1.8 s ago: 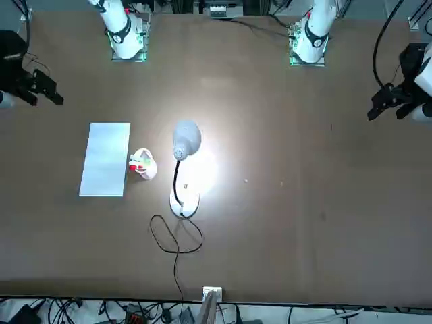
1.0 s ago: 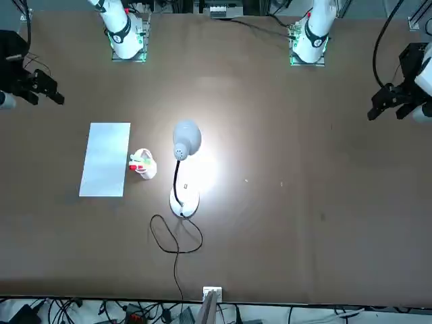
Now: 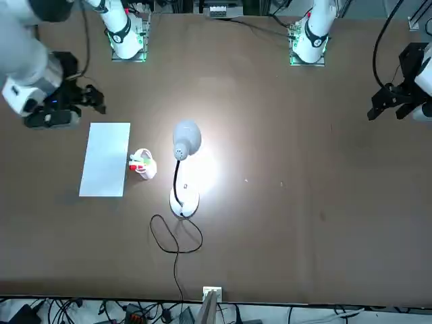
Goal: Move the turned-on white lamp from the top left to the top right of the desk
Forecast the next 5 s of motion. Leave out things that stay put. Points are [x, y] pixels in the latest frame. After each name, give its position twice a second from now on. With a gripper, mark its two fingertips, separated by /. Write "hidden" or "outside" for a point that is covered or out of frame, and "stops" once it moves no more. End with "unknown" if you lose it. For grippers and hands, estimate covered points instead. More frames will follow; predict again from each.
white gooseneck desk lamp: [185, 169] [185, 169] [185, 169] [185, 169] [185, 169] [185, 169] [185, 169] [185, 169] [185, 169] [174, 175] [131, 199]
left gripper: [104, 113]/[79, 115] [162, 102]/[137, 103] [173, 118]/[149, 115] [184, 133]/[161, 127] [192, 146]/[169, 138] [192, 151]/[170, 142] [192, 155]/[170, 147] [191, 158]/[170, 151] [189, 161]/[170, 153] [172, 172]/[154, 162] [115, 205]/[103, 187]

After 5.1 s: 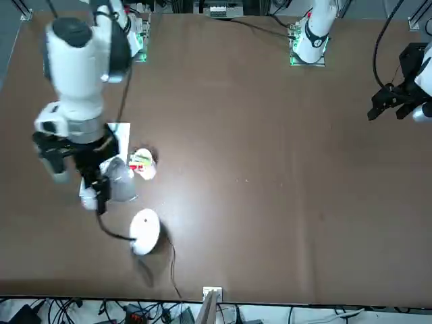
white gooseneck desk lamp: [121, 205] [72, 213] [38, 191] [36, 193] [34, 195] [34, 194] [40, 194] [38, 196] [39, 196] [40, 195] [44, 193]
left gripper: [101, 213]/[90, 194] [42, 223]/[33, 203] [9, 210]/[3, 192] [6, 210]/[2, 192] [3, 211]/[1, 193] [1, 209]/[0, 191] [6, 206]/[2, 188] [6, 205]/[2, 188] [8, 205]/[4, 187] [10, 204]/[5, 186] [12, 203]/[7, 181]

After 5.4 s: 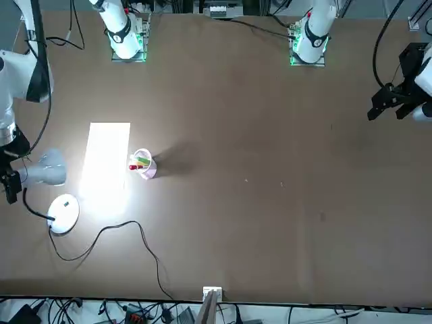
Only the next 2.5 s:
left gripper: [12, 202]/[7, 176] outside outside [16, 185]/[5, 170] [36, 151]/[16, 146] [51, 130]/[26, 126]

